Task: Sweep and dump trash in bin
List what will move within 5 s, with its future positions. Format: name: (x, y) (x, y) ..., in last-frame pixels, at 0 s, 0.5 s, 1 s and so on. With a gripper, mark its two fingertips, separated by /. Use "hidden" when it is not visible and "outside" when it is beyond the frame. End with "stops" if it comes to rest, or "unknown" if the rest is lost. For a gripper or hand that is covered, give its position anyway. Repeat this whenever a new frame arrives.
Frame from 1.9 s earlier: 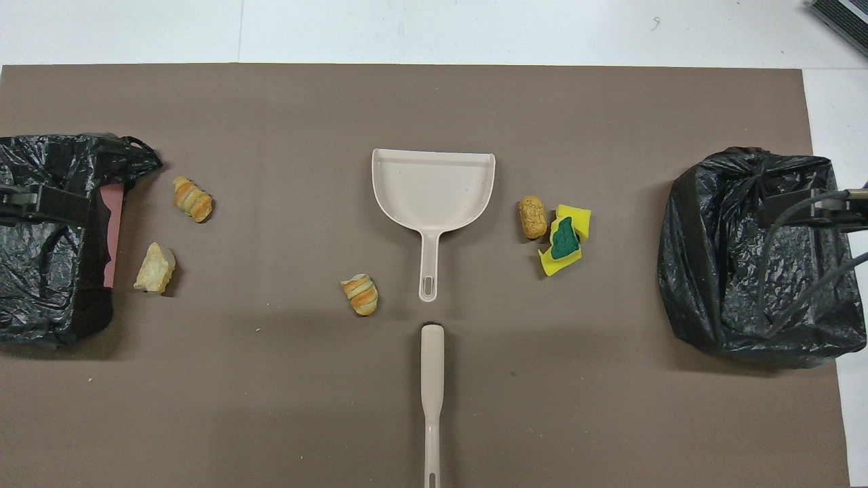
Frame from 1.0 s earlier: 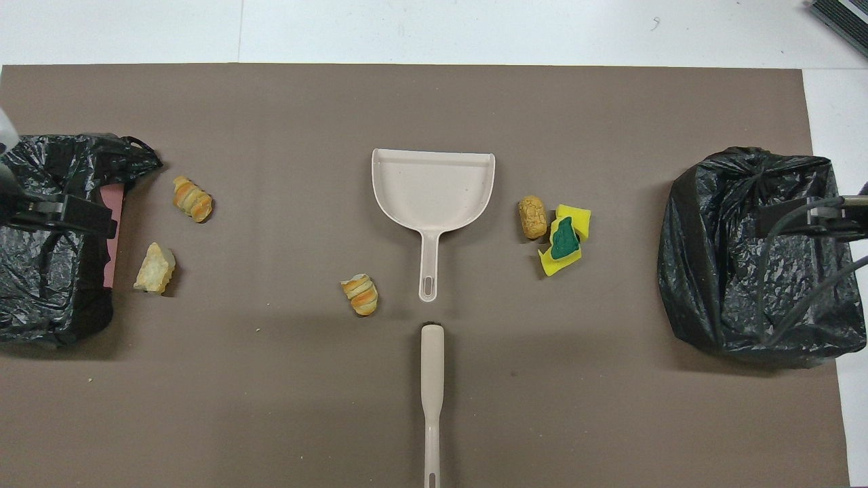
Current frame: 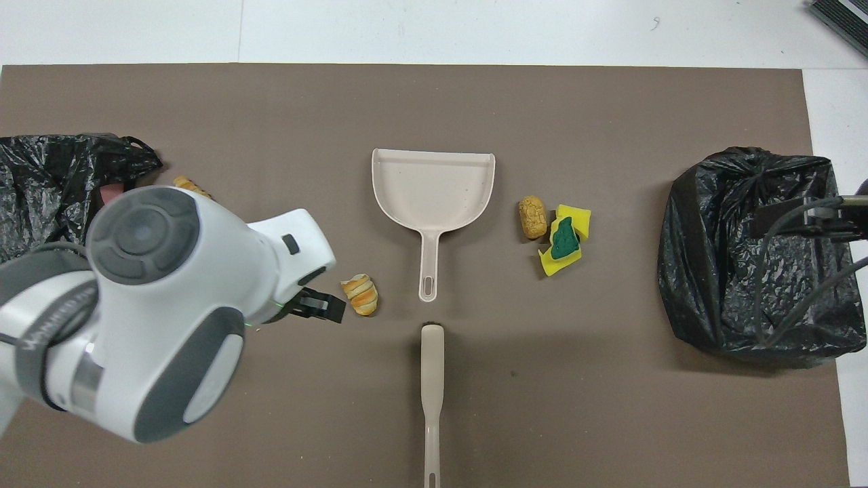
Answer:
beige hand brush: (431, 403) (431, 403) (431, 403) (431, 403) (430, 402) (418, 401) (368, 373) (277, 318) (166, 287) (111, 287) (161, 282)
orange striped pastry: (359, 294) (359, 294) (359, 294) (359, 294) (359, 294) (359, 294) (345, 285) (336, 279) stops
robot's left gripper: (323, 308)/(263, 292) (415, 368)/(358, 357) (448, 415)/(394, 404) (455, 448)/(404, 435) (454, 451)/(413, 440) (436, 440)/(421, 438) (382, 413)/(366, 413) (291, 343)/(275, 346) (189, 316)/(172, 321) (123, 322)/(107, 328) (166, 315)/(150, 318)
robot's right gripper: (831, 232)/(756, 228) (831, 232)/(756, 228) (831, 232)/(756, 228) (831, 232)/(756, 228) (831, 232)/(756, 228) (831, 233)/(755, 228) (831, 233)/(755, 229) (831, 234)/(755, 230) (755, 240)/(682, 245) (547, 249)/(487, 251) (459, 266)/(407, 270)

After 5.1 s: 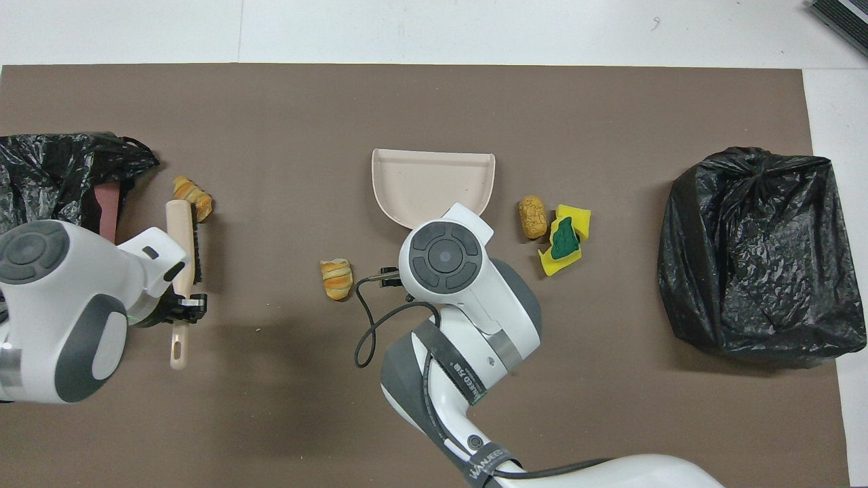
beige dustpan: (433, 203) (430, 203) (426, 195) (434, 200) (447, 247) (437, 275) (419, 275) (409, 274) stops
beige hand brush: (180, 279) (204, 275) (139, 276) (128, 294) (182, 298) (217, 275) (175, 237) (144, 220) (207, 261) (293, 288) (338, 285)
orange striped pastry: (336, 279) (336, 279) (336, 279) (336, 279) (336, 279) (336, 279) (336, 279) (336, 279) (334, 277) (352, 279) (396, 293)
striped pastry with pale underside: (193, 199) (193, 199) (193, 199) (193, 199) (193, 199) (193, 199) (193, 199) (200, 205) (246, 234) (323, 254) (369, 252)
pale bread chunk: hidden hidden hidden (161, 269) (204, 267) (259, 264) (263, 263) (263, 263) (270, 268) (318, 294) (351, 294)
robot's left gripper: (190, 315)/(175, 316) (242, 306)/(227, 307) (144, 314)/(127, 317) (130, 335)/(112, 337) (186, 332)/(171, 333) (241, 320)/(226, 321) (162, 273)/(145, 272) (141, 253)/(126, 251) (206, 300)/(192, 297) (298, 325)/(284, 323) (365, 322)/(351, 324)
robot's right gripper: (452, 271)/(401, 277) (455, 271)/(411, 275) (442, 270)/(425, 272) (493, 241)/(477, 251) (533, 268)/(526, 285) (514, 293)/(508, 311) (497, 297)/(490, 314) (490, 301)/(483, 317) stops

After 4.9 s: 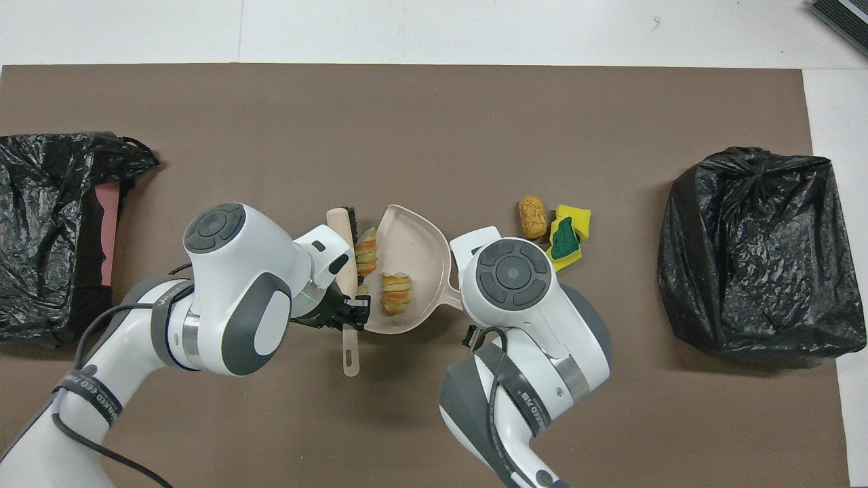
beige dustpan: (406, 274) (406, 274) (406, 274) (406, 274) (406, 274) (406, 274) (408, 270) (449, 259) (469, 257) (474, 258) (484, 256)
beige hand brush: (346, 287) (302, 276) (260, 266) (254, 316) (348, 325) (354, 314) (292, 287) (339, 318) (364, 332) (354, 316) (344, 295)
orange striped pastry: (396, 293) (397, 293) (399, 294) (399, 294) (400, 293) (403, 295) (405, 292) (443, 277) (462, 274) (466, 275) (475, 273)
striped pastry with pale underside: (365, 252) (390, 251) (415, 251) (410, 248) (417, 245) (423, 247) (424, 243) (460, 227) (478, 223) (485, 224) (496, 223)
pale bread chunk: (354, 294) (335, 293) (317, 293) (317, 290) (378, 267) (385, 266) (385, 257) (423, 240) (442, 238) (447, 240) (457, 237)
robot's left gripper: (360, 323)/(346, 324) (347, 303)/(334, 307) (274, 305)/(258, 307) (263, 349)/(248, 352) (360, 360)/(346, 362) (360, 340)/(347, 343) (295, 320)/(280, 322) (350, 350)/(334, 353) (383, 370)/(369, 373) (347, 334)/(333, 337) (347, 321)/(333, 323)
robot's right gripper: (488, 302)/(480, 319) (487, 302)/(480, 319) (487, 302)/(480, 319) (487, 302)/(480, 319) (487, 302)/(480, 319) (487, 302)/(480, 319) (492, 295)/(484, 312) (535, 264)/(525, 281) (547, 281)/(539, 298) (553, 274)/(544, 292) (569, 262)/(559, 280)

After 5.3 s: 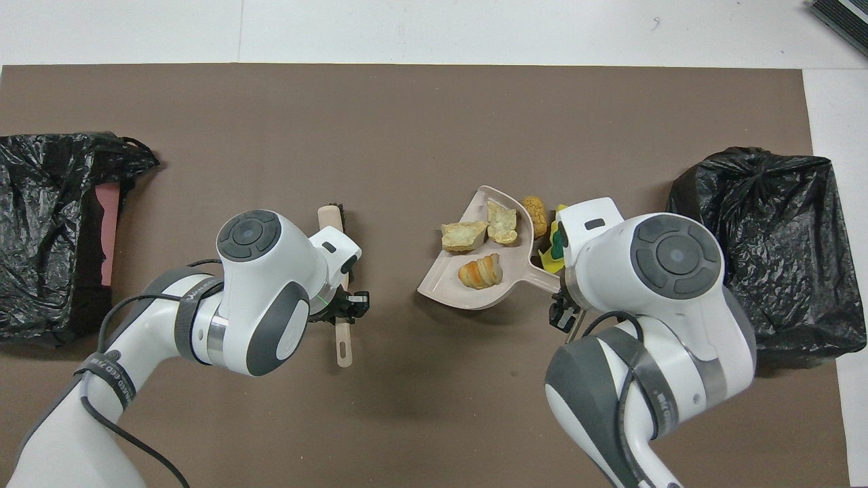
beige dustpan: (490, 255) (459, 276) (456, 278) (456, 279) (455, 280) (462, 280) (514, 262) (594, 239) (717, 233) (811, 244) (867, 254)
beige hand brush: (338, 282) (340, 276) (344, 275) (364, 289) (403, 306) (402, 296) (366, 289) (340, 292) (349, 325) (372, 370) (387, 400)
orange striped pastry: (480, 271) (446, 292) (443, 295) (443, 294) (444, 297) (451, 306) (494, 290) (572, 270) (688, 264) (784, 274) (805, 273)
striped pastry with pale underside: (502, 222) (474, 247) (471, 248) (471, 248) (471, 252) (478, 261) (526, 241) (607, 214) (726, 205) (807, 212) (822, 219)
pale bread chunk: (462, 236) (435, 255) (433, 259) (434, 261) (439, 265) (450, 270) (492, 249) (570, 223) (687, 215) (773, 233) (797, 263)
robot's left gripper: (351, 316)/(337, 318) (352, 310)/(338, 311) (345, 305)/(330, 304) (370, 324)/(357, 323) (413, 343)/(399, 343) (418, 333)/(403, 334) (378, 326)/(363, 328) (348, 335)/(333, 337) (373, 397)/(357, 397) (401, 428)/(386, 430) (402, 434)/(376, 439)
robot's right gripper: (567, 278)/(558, 295) (538, 316)/(528, 332) (537, 307)/(520, 338) (531, 294)/(510, 340) (518, 309)/(510, 328) (525, 306)/(518, 322) (565, 287)/(557, 304) (710, 266)/(700, 286) outside outside outside

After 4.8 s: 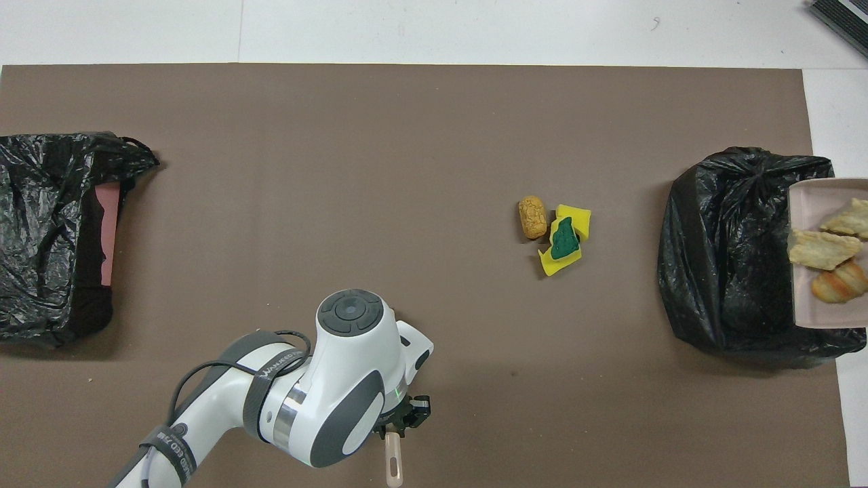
beige dustpan: (867, 253) (867, 255) (866, 251) (792, 232) (707, 213) (572, 195) (467, 188) (397, 177) stops
orange striped pastry: (842, 282) (739, 256) (739, 256) hidden (739, 256) hidden (739, 256) stops
striped pastry with pale underside: (854, 220) (764, 217) (765, 222) hidden hidden hidden (765, 222) stops
pale bread chunk: (823, 248) (751, 289) (746, 291) hidden (746, 291) hidden (746, 291) stops
robot's left gripper: (397, 435)/(382, 438) (403, 390)/(353, 404) (347, 298)/(292, 312) (250, 237)/(193, 250) (146, 207)/(81, 210) (96, 207)/(23, 207) (102, 212)/(28, 211) (81, 221)/(3, 221) (81, 221)/(5, 223) (96, 232)/(23, 232) (176, 235)/(113, 228)
robot's right gripper: outside outside outside (843, 254)/(827, 277) (691, 253)/(671, 266) (556, 251)/(536, 258) (450, 243)/(432, 247) (416, 226)/(399, 229) (423, 223)/(386, 231) (427, 265)/(371, 279) (405, 392)/(351, 408)

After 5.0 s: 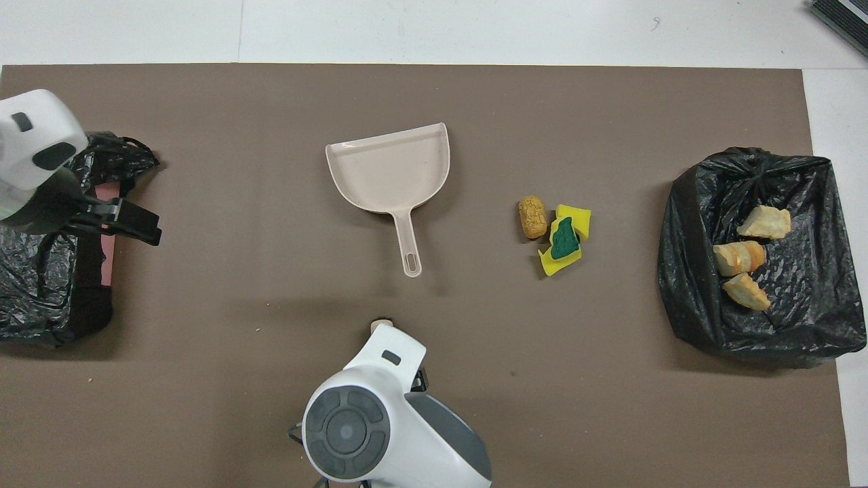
beige dustpan: (392, 179) (392, 179) (392, 179) (392, 179) (390, 180) (386, 179) (384, 155) (399, 186) (432, 222) (436, 240) (437, 244)
beige hand brush: (387, 400) (387, 400) (387, 400) (392, 400) (430, 380) (450, 367) (579, 277) (600, 265) (605, 255) (626, 249) (631, 248)
robot's left gripper: (174, 235)/(110, 228) (285, 216)/(226, 213) (383, 217)/(330, 227) (428, 230)/(380, 244) (410, 229)/(390, 235) (382, 207)/(365, 205) (342, 203)/(328, 192) (341, 225)/(334, 209) (371, 249)/(367, 232) (375, 263)/(371, 247) (374, 266)/(370, 249)
robot's right gripper: (405, 390)/(351, 407) (415, 423)/(365, 439) (411, 434)/(381, 444) (406, 439)/(392, 444) (456, 419)/(441, 425) (569, 345)/(554, 350) (612, 309)/(597, 315) (630, 300)/(614, 305) (631, 293)/(615, 298) (646, 291)/(630, 295) (653, 285)/(639, 289)

